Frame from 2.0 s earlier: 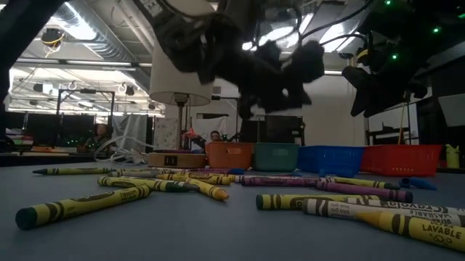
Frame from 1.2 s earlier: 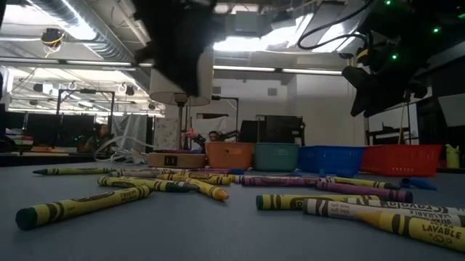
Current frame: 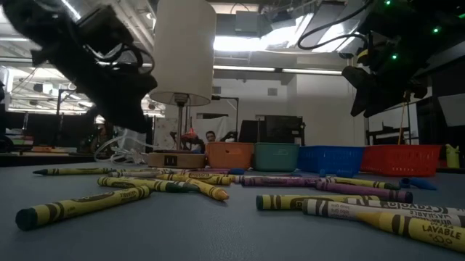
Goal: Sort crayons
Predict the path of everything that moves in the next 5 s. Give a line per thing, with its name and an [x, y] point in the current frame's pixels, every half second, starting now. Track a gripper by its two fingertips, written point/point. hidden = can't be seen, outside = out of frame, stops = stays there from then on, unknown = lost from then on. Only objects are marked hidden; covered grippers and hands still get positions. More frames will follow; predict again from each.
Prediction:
robot's left gripper: [148, 132]/[152, 130] [161, 123]/[164, 121] [168, 135]/[171, 135] [166, 143]/[169, 143] [168, 140]/[171, 140] [167, 142]/[170, 143] [164, 149]/[166, 149] [164, 150]/[167, 150] [171, 140]/[174, 140] [185, 128]/[188, 128] [183, 131]/[186, 132]

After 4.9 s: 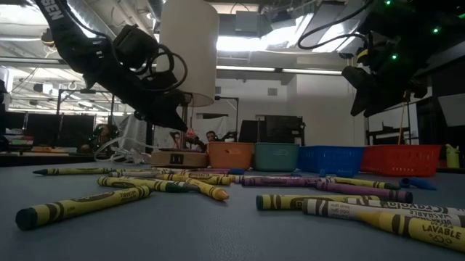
robot's left gripper: [184, 129]/[187, 129] [173, 142]/[176, 142] [174, 142]/[177, 142] [173, 144]/[176, 144] [173, 143]/[176, 144] [172, 143]/[179, 143] [174, 140]/[180, 141] [175, 147]/[181, 148] [182, 146]/[189, 147] [185, 152]/[190, 153] [185, 170]/[188, 172]

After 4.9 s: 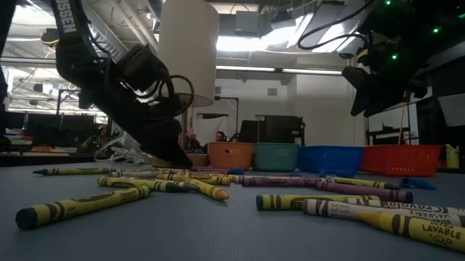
purple crayon: [209, 170] [209, 170] [209, 170] [209, 170] [213, 161] [222, 133] [214, 117] hidden hidden hidden hidden
robot's left gripper: [185, 168]/[189, 170] [185, 171]/[188, 173] [186, 173]/[188, 173] [187, 173]/[187, 173] [193, 168]/[193, 168] [223, 127]/[223, 127] [219, 120]/[222, 119] [224, 116]/[230, 113] [205, 107]/[209, 103] [159, 137]/[163, 135] [182, 141]/[185, 141]

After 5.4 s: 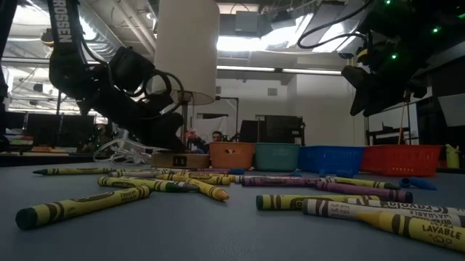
purple crayon: [177, 152] [178, 152] [178, 152] [179, 152] [182, 152] [185, 152] [187, 152] [188, 152] [198, 138] [211, 120] [220, 106]
robot's left gripper: [182, 149]/[185, 149] [177, 146]/[181, 147] [173, 147]/[177, 148] [180, 150]/[184, 150] [184, 152]/[187, 152] [184, 152]/[187, 153] [182, 154]/[184, 155] [183, 155]/[183, 155] [193, 140]/[193, 140] [205, 123]/[205, 123] [223, 106]/[224, 105]

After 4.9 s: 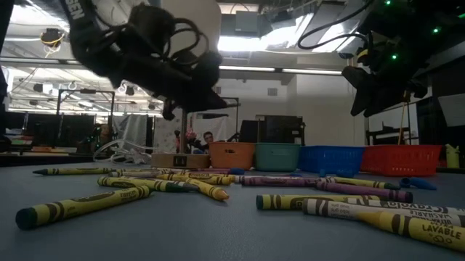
purple crayon: [221, 107] [219, 109] [220, 119] [224, 129] hidden hidden hidden hidden hidden hidden hidden
robot's left gripper: [224, 106]/[225, 106] [224, 102]/[225, 102] [219, 123]/[220, 122] [236, 129]/[237, 129] [233, 132]/[239, 127] [254, 131]/[262, 126] [288, 131]/[294, 126] [274, 152]/[280, 150] [271, 160]/[277, 159] [270, 165]/[276, 165] [281, 153]/[288, 153]

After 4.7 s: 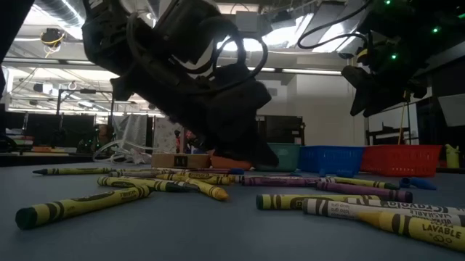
purple crayon: [267, 174] [267, 174] [267, 174] [267, 174] [267, 174] [269, 174] [270, 174] [258, 146] [246, 126] [242, 126] hidden
robot's left gripper: [272, 163]/[278, 162] [277, 158]/[284, 158] [273, 165]/[280, 165] [273, 165]/[280, 164] [280, 180]/[287, 180] [277, 185]/[284, 186] [279, 183]/[280, 183] [273, 136]/[274, 136] [248, 126]/[249, 126] [241, 128]/[242, 127] [237, 131]/[243, 130]

